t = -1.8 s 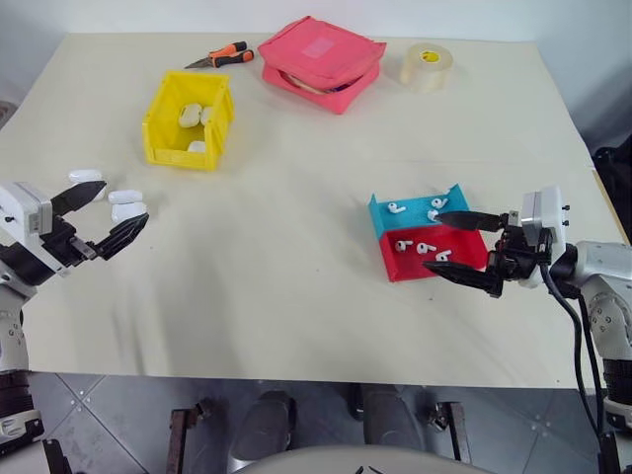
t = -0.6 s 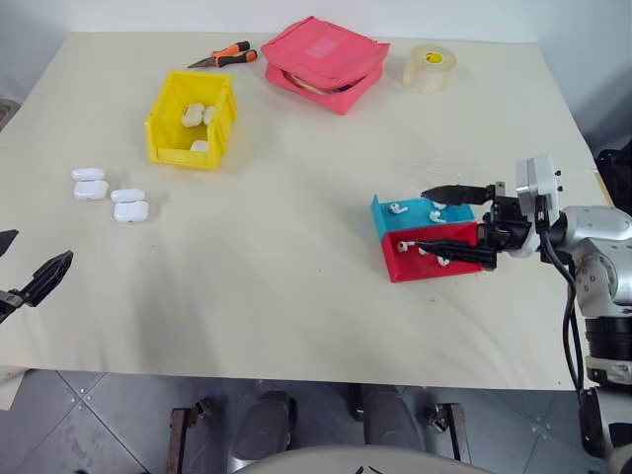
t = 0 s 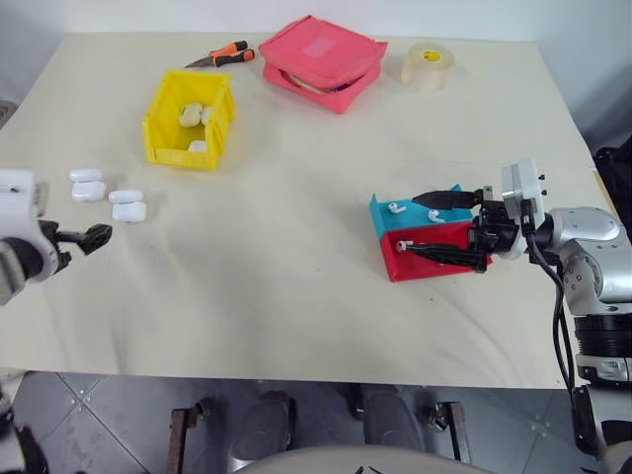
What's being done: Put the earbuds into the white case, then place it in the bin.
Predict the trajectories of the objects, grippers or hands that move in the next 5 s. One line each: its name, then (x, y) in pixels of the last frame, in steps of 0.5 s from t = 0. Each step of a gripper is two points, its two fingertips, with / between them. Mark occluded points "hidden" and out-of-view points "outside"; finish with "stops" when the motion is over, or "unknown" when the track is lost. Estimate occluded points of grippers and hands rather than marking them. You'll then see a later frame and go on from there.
white earbud charging case: (127, 205) (127, 205) (127, 205) (127, 205) (126, 195) (179, 174) (274, 180) (317, 206) (324, 216) (332, 225) (335, 232)
left gripper: (57, 225)/(112, 228) (90, 212)/(135, 223) (108, 202)/(154, 210) (111, 209)/(156, 206) (112, 205)/(152, 201) (168, 180)/(201, 189) (266, 171)/(291, 207) (312, 187)/(329, 240) (320, 197)/(336, 248) (328, 206)/(343, 257) (331, 212)/(344, 262)
right gripper: (412, 199)/(405, 247) (411, 207)/(406, 254) (411, 211)/(407, 259) (411, 210)/(406, 258) (411, 208)/(406, 256) (418, 208)/(410, 257) (440, 226)/(423, 271) (463, 247)/(435, 290) (473, 255)/(449, 292) (484, 262)/(462, 294) (474, 250)/(457, 277)

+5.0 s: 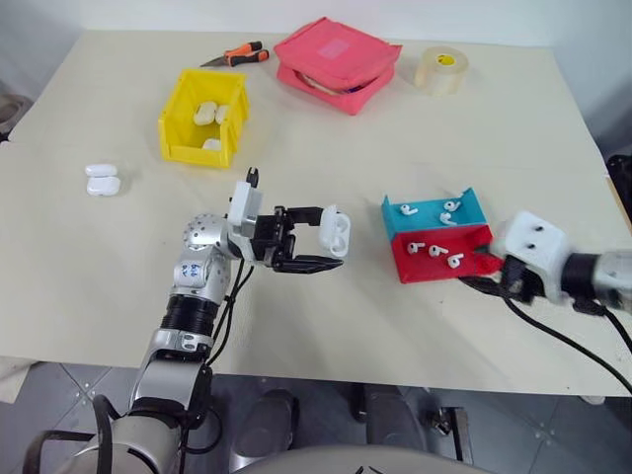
white earbud: (434, 250) (434, 250) (434, 247) (434, 245) (420, 232) (397, 212) (355, 210) (343, 205) (341, 203) (347, 213) (352, 215)
left gripper: (331, 212)/(344, 262) (324, 216)/(339, 265) (321, 217)/(337, 265) (320, 215)/(337, 263) (323, 214)/(339, 263) (328, 214)/(342, 265) (341, 208)/(353, 258) (337, 208)/(350, 259) (334, 207)/(350, 258) (341, 214)/(356, 263) (343, 210)/(356, 259)
right gripper: (474, 250)/(457, 277) (453, 246)/(440, 268) (441, 242)/(430, 261) (437, 241)/(429, 253) (420, 226)/(413, 238) (395, 202)/(388, 219) (353, 200)/(347, 217) (341, 196)/(334, 212) (339, 193)/(332, 208) (346, 203)/(339, 219) (352, 205)/(345, 222)

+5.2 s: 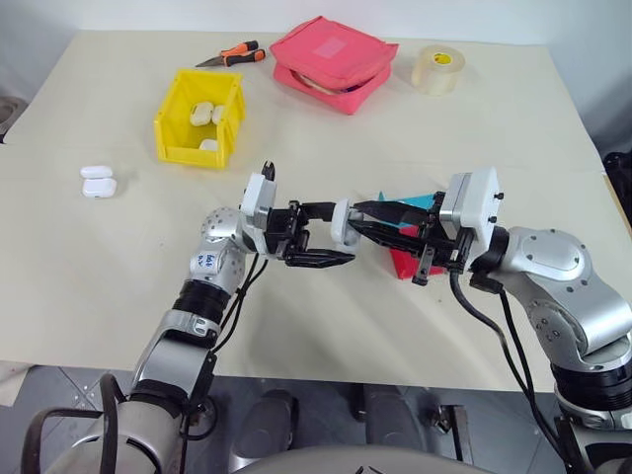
white earbud charging case: (346, 226) (342, 224) (338, 216) (336, 211) (335, 208) (335, 209) (334, 213) (329, 212) (317, 207) (306, 201) (294, 200)
white earbud: (354, 214) (350, 212) (346, 206) (344, 201) (343, 199) (344, 202) (342, 204) (337, 201) (325, 196) (313, 191) (301, 189)
left gripper: (344, 207)/(355, 257) (340, 205)/(352, 255) (334, 197)/(350, 247) (331, 192)/(348, 241) (330, 190)/(347, 238) (330, 191)/(348, 239) (329, 195)/(347, 243) (324, 194)/(343, 242) (312, 189)/(332, 235) (300, 184)/(322, 229) (288, 183)/(311, 228)
right gripper: (354, 205)/(348, 222) (348, 203)/(342, 219) (346, 196)/(337, 224) (343, 184)/(334, 213) (344, 180)/(336, 208) (357, 187)/(349, 214) (364, 179)/(356, 205) (387, 178)/(376, 205) (419, 182)/(402, 210) (452, 185)/(428, 216) (455, 189)/(435, 215)

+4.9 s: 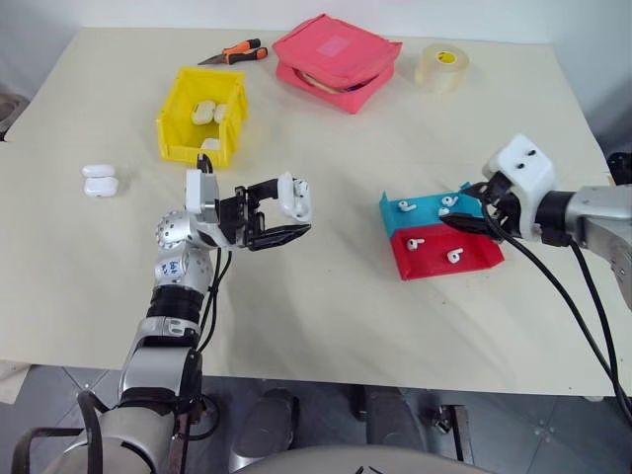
white earbud charging case: (294, 199) (291, 208) (290, 215) (288, 217) (286, 218) (292, 220) (315, 207) (325, 202) (326, 201) (329, 203) (322, 193)
white earbud: (301, 188) (298, 197) (297, 204) (295, 206) (292, 207) (300, 209) (323, 197) (332, 190) (334, 189) (337, 192) (331, 183)
white earbud: (407, 206) (402, 205) (398, 204) (392, 203) (388, 201) (388, 183) (357, 174) (334, 190) (326, 203) (330, 209) (359, 210)
white earbud: (445, 213) (441, 213) hidden hidden (432, 210) (432, 210) hidden hidden hidden hidden hidden
red and blue tray: (440, 233) (435, 231) (433, 230) (429, 229) (426, 228) (426, 228) (430, 230) stops
left gripper: (288, 182)/(311, 226) (286, 190)/(309, 236) (284, 197)/(307, 243) (282, 199)/(307, 245) (280, 200)/(304, 246) (287, 200)/(309, 248) (310, 189)/(330, 235) (322, 184)/(341, 231) (322, 183)/(341, 231) (324, 185)/(343, 233) (316, 175)/(338, 224)
right gripper: (460, 191)/(439, 217) (432, 184)/(416, 208) (409, 185)/(396, 207) (397, 189)/(385, 210) (390, 193)/(382, 206) (386, 178)/(381, 187) (356, 167)/(350, 179) (334, 182)/(327, 194) (327, 196)/(319, 206) (332, 202)/(323, 212) (359, 205)/(352, 213)

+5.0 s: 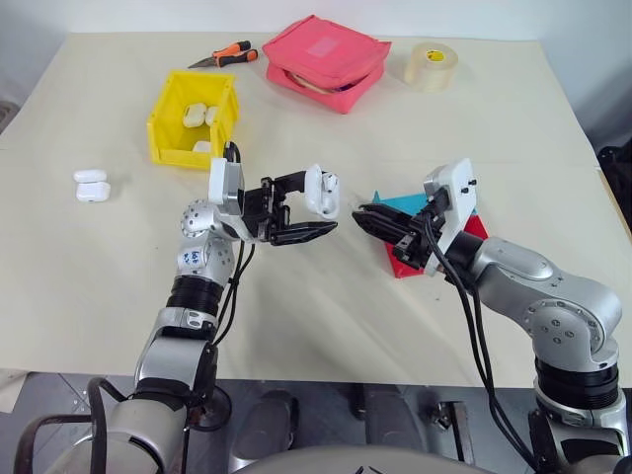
white earbud charging case: (322, 193) (311, 192) (321, 199) (321, 198) (319, 198) (318, 199) (317, 199) (315, 200) (316, 202) stops
white earbud: (331, 183) (319, 182) (329, 188) (329, 187) (326, 187) (325, 188) (324, 188) (322, 189) (323, 191) stops
white earbud: (359, 210) (368, 205) (343, 232) (405, 207) (409, 204) (404, 209) stops
left gripper: (316, 175)/(338, 224) (305, 176)/(328, 221) (315, 182)/(336, 227) (315, 181)/(337, 226) (313, 181)/(335, 227) (312, 181)/(334, 227) (311, 181)/(333, 227) (309, 182)/(331, 229) (310, 183)/(333, 231) stops
right gripper: (359, 205)/(352, 213) (369, 201)/(361, 210) (347, 229)/(340, 238) (410, 204)/(403, 212) (414, 201)/(406, 209) (417, 198)/(399, 214) (449, 187)/(432, 205) (451, 189)/(433, 212) (445, 188)/(421, 214) (442, 197)/(423, 218) (432, 205)/(420, 218)

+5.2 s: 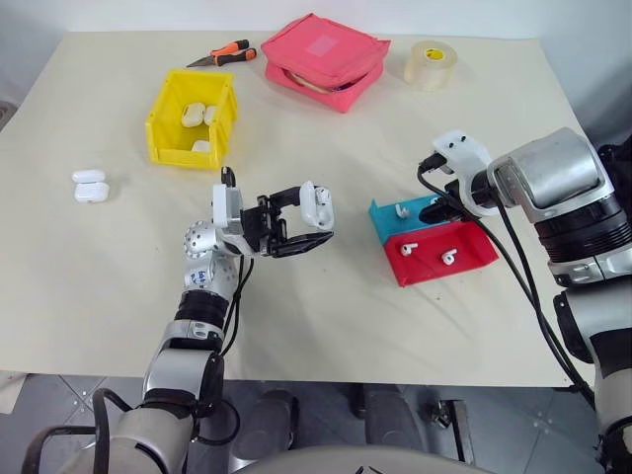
white earbud charging case: (316, 206) (313, 209) (310, 209) (313, 208) (333, 199) (339, 192) (338, 193) (333, 196) (329, 196) (326, 196) (321, 196)
white earbud: (323, 196) (320, 198) (316, 198) (319, 197) (341, 188) (346, 179) (345, 180) (341, 183) (337, 185) (335, 185) (329, 186)
white earbud: hidden hidden hidden hidden (357, 172) (343, 184) (339, 194) (337, 199) (335, 202) (335, 203) (329, 204)
left gripper: (310, 190)/(334, 234) (307, 191)/(331, 235) (304, 191)/(328, 235) (306, 190)/(330, 234) (328, 181)/(348, 228) (334, 174)/(353, 221) (332, 176)/(352, 222) (328, 179)/(347, 225) (324, 179)/(342, 225) (321, 179)/(340, 225) (316, 180)/(336, 224)
right gripper: (428, 207)/(419, 217) (435, 200)/(427, 210) (443, 192)/(436, 200) (433, 179)/(426, 188) (360, 161)/(352, 172) (347, 174)/(339, 185) (342, 185)/(333, 198) (338, 191)/(331, 204) (336, 195)/(329, 209) (341, 198)/(330, 216) (370, 183)/(358, 201)

